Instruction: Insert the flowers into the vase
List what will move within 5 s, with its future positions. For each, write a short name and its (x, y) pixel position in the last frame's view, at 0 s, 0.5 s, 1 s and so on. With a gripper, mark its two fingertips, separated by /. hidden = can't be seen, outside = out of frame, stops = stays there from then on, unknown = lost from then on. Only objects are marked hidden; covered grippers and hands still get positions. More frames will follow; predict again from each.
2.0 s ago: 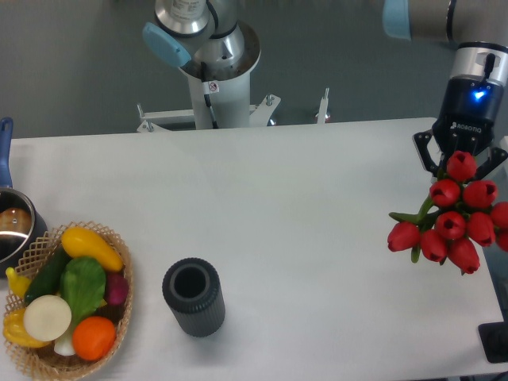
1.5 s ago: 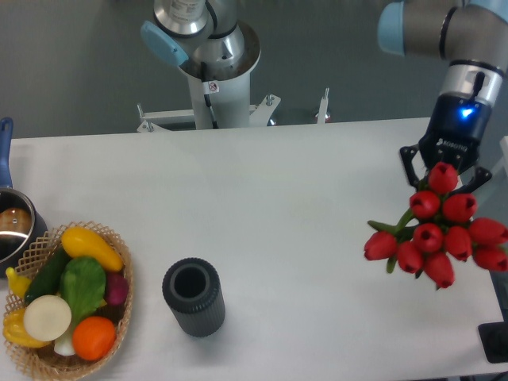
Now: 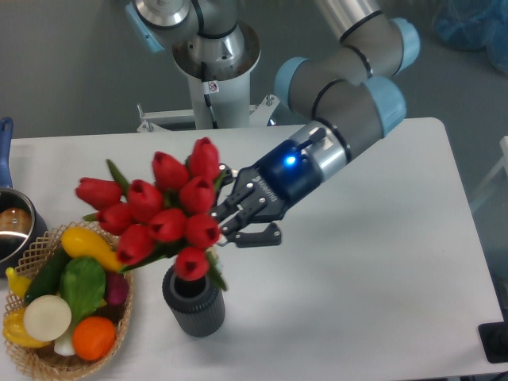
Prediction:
red tulip bouquet: (163, 216) (160, 216) (156, 216) (165, 231) (170, 237) (169, 242) (172, 254) (175, 267) (172, 279) (160, 289) (158, 287)
gripper: (203, 248)/(195, 238) (169, 252)/(162, 241) (174, 249)/(168, 239) (185, 262)/(179, 251) (186, 263)/(180, 253) (183, 264)/(177, 254) (186, 273)/(180, 263) (191, 284)/(185, 274) (194, 290)/(187, 278) stops

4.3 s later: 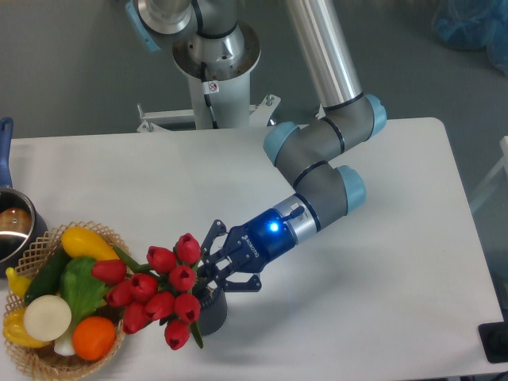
red tulip bouquet: (161, 291) (158, 287) (158, 287) (150, 282) (156, 276) (173, 266) (180, 261) (177, 260) stops
gripper: (195, 292)/(187, 278) (192, 289)/(184, 276) (193, 287)/(186, 276) (196, 290)/(186, 273) (199, 291)/(186, 269) (221, 291)/(203, 266) (251, 286)/(220, 248) (279, 286)/(243, 249) (367, 288)/(320, 258) (466, 216)/(410, 203) (502, 116)/(441, 119)

